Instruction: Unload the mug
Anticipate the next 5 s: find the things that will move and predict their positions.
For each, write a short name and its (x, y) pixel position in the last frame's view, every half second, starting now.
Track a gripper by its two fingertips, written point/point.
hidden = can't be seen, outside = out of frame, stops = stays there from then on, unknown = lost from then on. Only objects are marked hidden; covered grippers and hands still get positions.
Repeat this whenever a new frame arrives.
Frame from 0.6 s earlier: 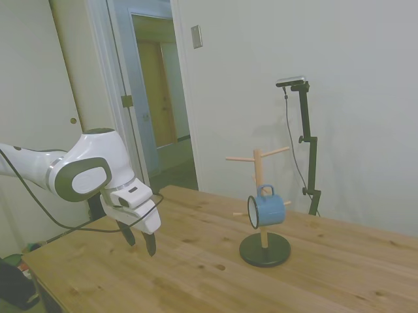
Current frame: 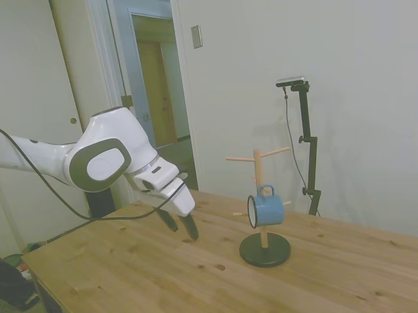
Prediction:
blue enamel mug: (266, 209) (266, 209) (266, 209) (266, 209) (266, 209) (266, 209) (266, 209) (267, 210) (265, 209) (263, 207) (257, 202)
gripper: (194, 237)/(175, 229) (236, 222)/(220, 218) (257, 216)/(240, 212) (271, 213)/(254, 209) (284, 218)/(266, 213) (287, 220)/(270, 215) (286, 224)/(271, 219) (281, 223)/(273, 220) (277, 218)/(277, 218) (275, 214)/(275, 214) (268, 207)/(268, 207)

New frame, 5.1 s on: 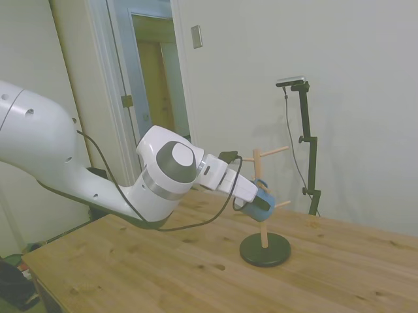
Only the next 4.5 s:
blue enamel mug: (255, 202) (247, 209) (239, 217) (225, 225) (189, 233) (173, 243) (182, 254) stops
gripper: (267, 206)/(267, 206) (267, 209)/(267, 209) (276, 216)/(276, 216) (223, 229)/(223, 229) (177, 230)/(177, 230) (184, 251)/(184, 251) (193, 263)/(193, 263) (193, 264)/(193, 264) (196, 263)/(191, 259) (190, 240)/(178, 231)

